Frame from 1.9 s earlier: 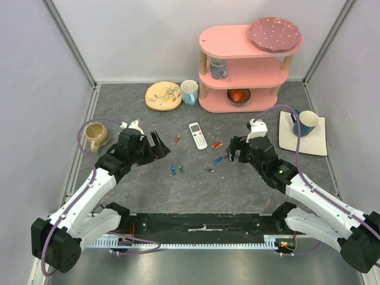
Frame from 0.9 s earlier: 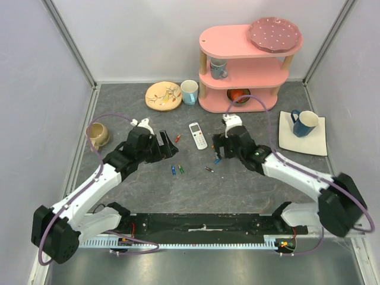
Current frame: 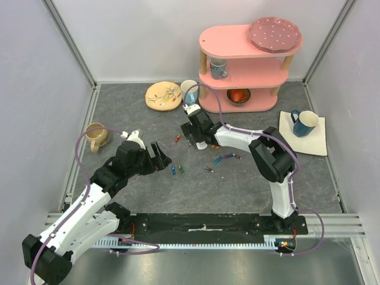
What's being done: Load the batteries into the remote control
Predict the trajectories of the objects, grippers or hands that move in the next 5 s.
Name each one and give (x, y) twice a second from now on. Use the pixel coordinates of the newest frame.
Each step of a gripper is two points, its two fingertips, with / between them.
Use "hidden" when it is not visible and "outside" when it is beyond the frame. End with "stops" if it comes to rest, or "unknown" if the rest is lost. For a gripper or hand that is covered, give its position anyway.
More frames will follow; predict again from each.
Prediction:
white remote control: (198, 135) (198, 135) (204, 141) (195, 160) (192, 165) (192, 165) (192, 165) (192, 165) (192, 165) (191, 163) (189, 163)
robot's left gripper: (154, 165)/(170, 160) (154, 167)/(170, 162) (154, 167)/(170, 162) (152, 167)/(168, 162) (152, 167)/(168, 162) (166, 165)/(182, 162) (182, 161)/(201, 161) (183, 160)/(201, 161) (184, 160)/(199, 161) (186, 159)/(196, 160) (190, 149)/(198, 150)
robot's right gripper: (191, 139)/(206, 132) (195, 139)/(203, 134) (200, 144)/(209, 141) (190, 161)/(199, 160) (188, 167)/(204, 165) (203, 156)/(223, 154) (216, 167)/(235, 163) (216, 169)/(235, 165) (216, 170)/(235, 166) (217, 170)/(235, 166) (211, 166)/(229, 161)

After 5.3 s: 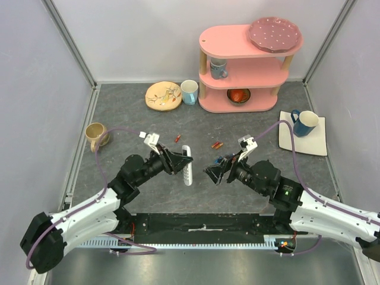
white remote control: (187, 165) (185, 161) (184, 164) (184, 165) (183, 166) (189, 160) (198, 154) (198, 156) (198, 156) (195, 156) (187, 158)
robot's left gripper: (186, 155)/(192, 157) (186, 150)/(186, 154) (187, 154)/(186, 155) (187, 154)/(185, 156) (186, 154)/(184, 156) (181, 145)/(178, 153) (182, 145)/(193, 144) (192, 148)/(201, 148) (198, 150)/(202, 150) (200, 150)/(203, 150) (188, 151)/(190, 151)
robot's right gripper: (203, 168)/(217, 160) (197, 177)/(205, 166) (187, 181)/(194, 169) (181, 181)/(185, 171) (180, 179)/(182, 174) (186, 178)/(190, 170) (202, 168)/(210, 160) (201, 170)/(209, 162) (200, 169)/(207, 162) (199, 169)/(208, 161) (203, 166)/(219, 157)

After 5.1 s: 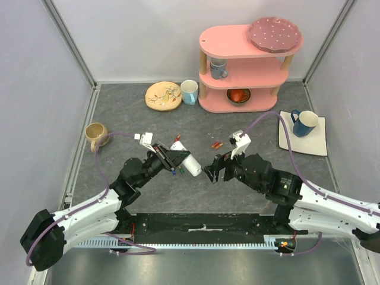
robot's left gripper: (187, 151)/(189, 151) (181, 149)/(183, 150) (179, 150)/(182, 151) (180, 148)/(184, 149) (181, 148)/(184, 148) (181, 148)/(184, 149) (181, 149)/(184, 150) stops
robot's right gripper: (203, 166)/(219, 158) (200, 170)/(208, 168) (199, 170)/(206, 169) (194, 165)/(198, 165) (191, 164)/(194, 164) (191, 164)/(194, 164) (191, 162)/(194, 162) (193, 164)/(196, 165) stops

